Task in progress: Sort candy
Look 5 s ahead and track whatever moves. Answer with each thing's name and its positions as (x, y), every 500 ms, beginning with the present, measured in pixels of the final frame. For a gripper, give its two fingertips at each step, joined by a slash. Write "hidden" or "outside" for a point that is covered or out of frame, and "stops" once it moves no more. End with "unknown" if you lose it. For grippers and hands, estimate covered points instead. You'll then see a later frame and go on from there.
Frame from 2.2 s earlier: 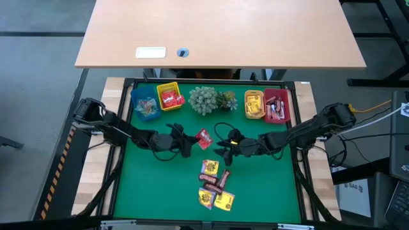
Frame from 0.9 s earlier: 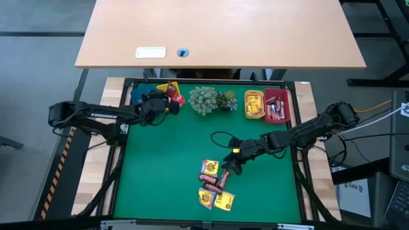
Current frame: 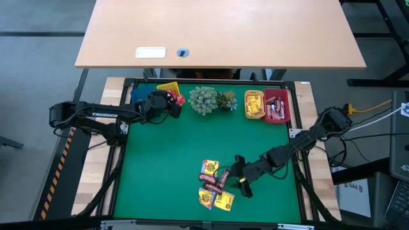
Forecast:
brown chocolate bar: (224, 179) (223, 178) (223, 177) (233, 162) (243, 148) (253, 133) (263, 118) (271, 105) hidden hidden hidden
robot's right gripper: (229, 187)/(228, 177) (226, 186)/(223, 176) (225, 183)/(223, 174) (224, 180)/(224, 174) (227, 173)/(226, 168) (254, 130)/(256, 126) (274, 101)/(278, 98) (276, 103)/(280, 102) (274, 104)/(281, 102) (249, 115)/(255, 114) (230, 144)/(233, 137)

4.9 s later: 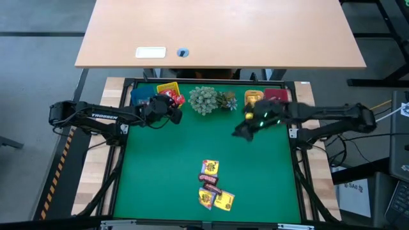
yellow candy packet: (224, 201) (224, 201) (224, 201) (223, 200) (221, 195) (228, 176) (237, 153) (245, 130) (249, 117) (254, 104) (254, 105)
robot's left gripper: (176, 102)/(180, 104) (179, 107)/(182, 109) (191, 136)/(192, 140) (189, 140)/(190, 145) (189, 140)/(190, 145) (189, 141)/(189, 146) (194, 161)/(194, 167) (213, 188)/(212, 194) (213, 202)/(212, 208) (203, 213)/(201, 219) (202, 205)/(199, 211)
robot's right gripper: (232, 135)/(235, 129) (233, 180)/(234, 171) (229, 206)/(228, 194) (230, 208)/(228, 197) (228, 199)/(227, 193) (231, 195)/(231, 194) (242, 174)/(242, 173) (255, 123)/(255, 122) (259, 107)/(260, 107) (258, 106)/(262, 103) (255, 110)/(261, 106)

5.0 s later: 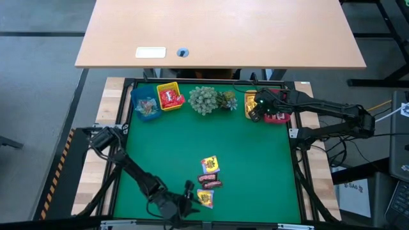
yellow and blue candy packet: (205, 198) (206, 197) (209, 196) (215, 195) (222, 187) (225, 181) (226, 181) (227, 180) (228, 180) (240, 146) (251, 115)
robot's left gripper: (202, 205)/(199, 211) (203, 200)/(201, 205) (205, 197)/(204, 199) (211, 200)/(211, 200) (218, 191)/(218, 191) (224, 182)/(224, 182) (224, 182)/(224, 182) (225, 182)/(225, 182) (225, 181)/(225, 182) stops
robot's right gripper: (255, 110)/(261, 106) (253, 115)/(259, 111) (251, 119)/(257, 116) (241, 139)/(246, 135) (238, 173)/(237, 166) (234, 182)/(234, 173) (232, 186)/(232, 176) (231, 181)/(231, 179) (231, 181)/(231, 180) (238, 164)/(238, 164) (254, 111)/(254, 111)

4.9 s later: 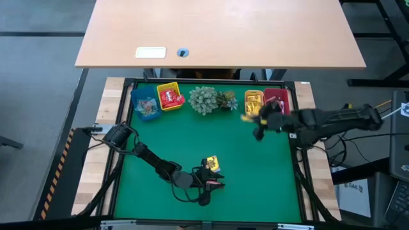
yellow and blue candy packet: (249, 118) (257, 102) (255, 105) stops
brown chocolate bar: (213, 184) (213, 184) (213, 184) (213, 184) (213, 182) (214, 180) (215, 180) (221, 180) stops
robot's left gripper: (224, 178)/(225, 185) (224, 178)/(225, 185) (224, 178)/(224, 185) (218, 188)/(217, 194) (210, 183)/(210, 189) (210, 178)/(210, 182) (211, 181)/(211, 182) (218, 181)/(218, 182) stops
robot's right gripper: (251, 119)/(251, 119) (263, 94)/(263, 94) (259, 97)/(262, 96) (254, 102)/(263, 100) (250, 109)/(258, 106) (249, 110)/(257, 108) (246, 125)/(252, 124) (239, 162)/(242, 155) (232, 182)/(234, 171) (229, 188)/(230, 176) (230, 185)/(230, 181)

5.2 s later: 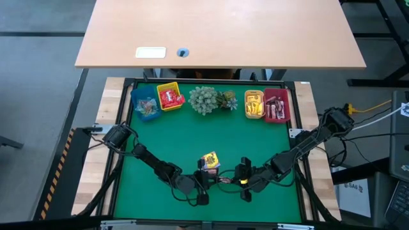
brown chocolate bar: (223, 180) (224, 180) (232, 167) (247, 141) (263, 116) (272, 100) (272, 101) (271, 101) hidden hidden (271, 100)
robot's left gripper: (221, 180)/(221, 181) (221, 178)/(221, 181) (221, 176)/(222, 182) (221, 176)/(222, 183) (221, 175)/(222, 182) (220, 175)/(221, 182) (216, 174)/(217, 180) (213, 170)/(214, 176) (209, 171)/(210, 177) (212, 174)/(213, 178) (217, 175)/(218, 179)
robot's right gripper: (230, 183)/(230, 182) (230, 183)/(230, 183) (238, 170)/(238, 170) (268, 117)/(268, 117) (282, 103)/(282, 103) (279, 107)/(285, 105) (271, 113)/(280, 110) (267, 115)/(277, 112) (267, 115)/(277, 112) (245, 130)/(250, 128) (236, 161)/(237, 155)

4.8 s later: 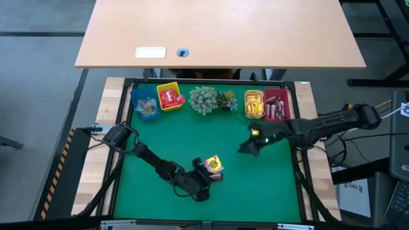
brown chocolate bar: (214, 176) (219, 174) (219, 174) (220, 175) (221, 175) (222, 175) (231, 164) (258, 116) (268, 100) (272, 98) (273, 101)
robot's right gripper: (238, 151)/(240, 147) (233, 173)/(234, 165) (225, 183)/(225, 173) (225, 182)/(225, 172) (225, 178)/(225, 173) (225, 177)/(225, 176) (230, 172)/(230, 170) (257, 119)/(258, 118) (274, 96)/(276, 96) (276, 98)/(278, 99) (275, 97)/(281, 98)

